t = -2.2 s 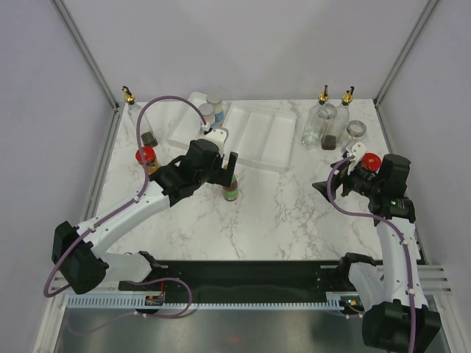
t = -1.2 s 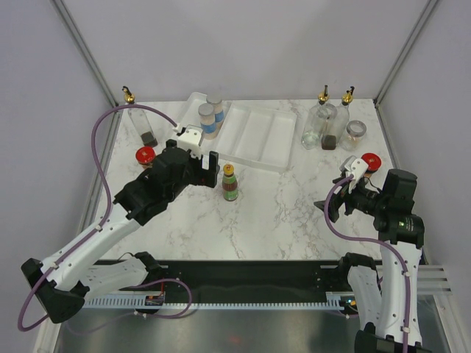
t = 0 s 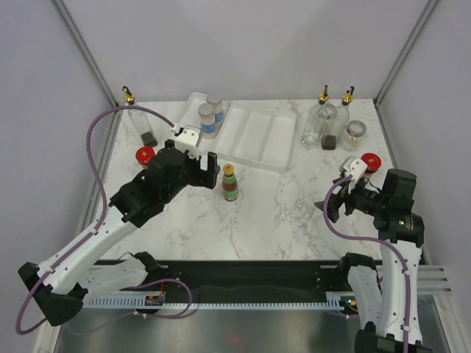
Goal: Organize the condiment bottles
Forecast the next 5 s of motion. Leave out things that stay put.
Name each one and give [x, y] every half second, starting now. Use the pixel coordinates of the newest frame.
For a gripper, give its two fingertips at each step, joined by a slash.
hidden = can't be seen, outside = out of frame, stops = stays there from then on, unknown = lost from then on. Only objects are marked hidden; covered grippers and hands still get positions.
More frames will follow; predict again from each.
yellow-capped sauce bottle with green label: [230, 184] [230, 184] [230, 184] [230, 184] [230, 184] [230, 184] [225, 179] [212, 167] [188, 132] [188, 112] [187, 118]
robot's left gripper: [192, 159]/[218, 167] [192, 159]/[219, 169] [195, 161]/[221, 171] [216, 170]/[216, 170] [209, 170]/[234, 178] [213, 175]/[237, 182] [226, 169]/[235, 172] [213, 157]/[222, 159] [178, 113]/[188, 112] [180, 94]/[189, 93] [182, 104]/[190, 104]
robot's right gripper: [315, 202]/[332, 181] [314, 202]/[330, 181] [313, 193]/[329, 174] stops

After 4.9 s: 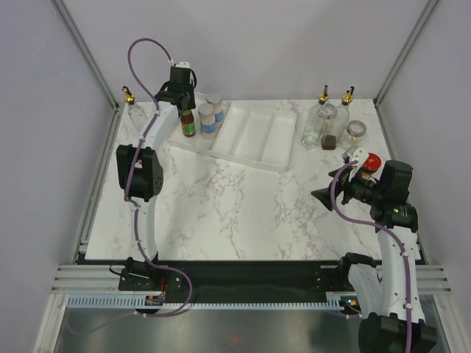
red-lidded dark sauce jar: [365, 170] [365, 170] [365, 170] [365, 170] [365, 170] [365, 170] [365, 170] [365, 170] [366, 169] [363, 173] [327, 172]
robot's left gripper: [181, 104]/[190, 103] [177, 102]/[199, 100] [170, 103]/[194, 100] [171, 150]/[195, 152] [172, 166]/[195, 173] [171, 178]/[194, 183] stops
robot's right gripper: [312, 191]/[328, 173] [312, 192]/[328, 174] [313, 190]/[330, 173] [329, 155]/[351, 145] [342, 136]/[367, 132] [365, 154]/[392, 148] [359, 163]/[382, 159] [356, 164]/[378, 161] [359, 162]/[376, 160] [356, 169]/[373, 165] [317, 168]/[331, 159]

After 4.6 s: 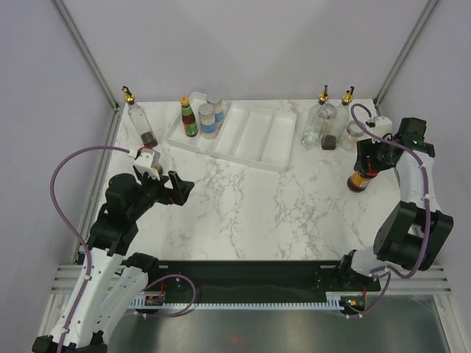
red-lidded dark sauce jar: [363, 174] [318, 171] [266, 147] [243, 128] [236, 120] [232, 119] stops
robot's left gripper: [170, 177]/[193, 182] [169, 177]/[192, 182] [167, 176]/[190, 181] [165, 176]/[189, 180] [166, 177]/[189, 181] [166, 177]/[190, 181] [165, 177]/[189, 180] [164, 176]/[188, 180] [158, 180]/[183, 178] [143, 175]/[166, 166] [133, 159]/[155, 148]
robot's right gripper: [355, 168]/[372, 163] [309, 168]/[323, 158] [258, 149]/[268, 136] [234, 123]/[246, 111] [225, 116]/[237, 106] [220, 114]/[232, 104] [221, 116]/[233, 106] [220, 107]/[237, 92] [249, 129]/[266, 109] [276, 192]/[287, 170] [281, 189]/[292, 166]

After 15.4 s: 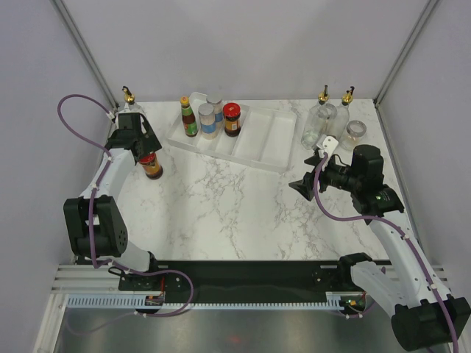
robot's left gripper: [132, 158]/[154, 147] [132, 158]/[154, 147] [132, 158]/[153, 147] [132, 158]/[153, 147] [132, 158]/[153, 147] [132, 160]/[154, 149] [132, 161]/[154, 150] [131, 160]/[153, 149] [147, 159]/[169, 151] [150, 161]/[172, 153] [146, 162]/[169, 155]

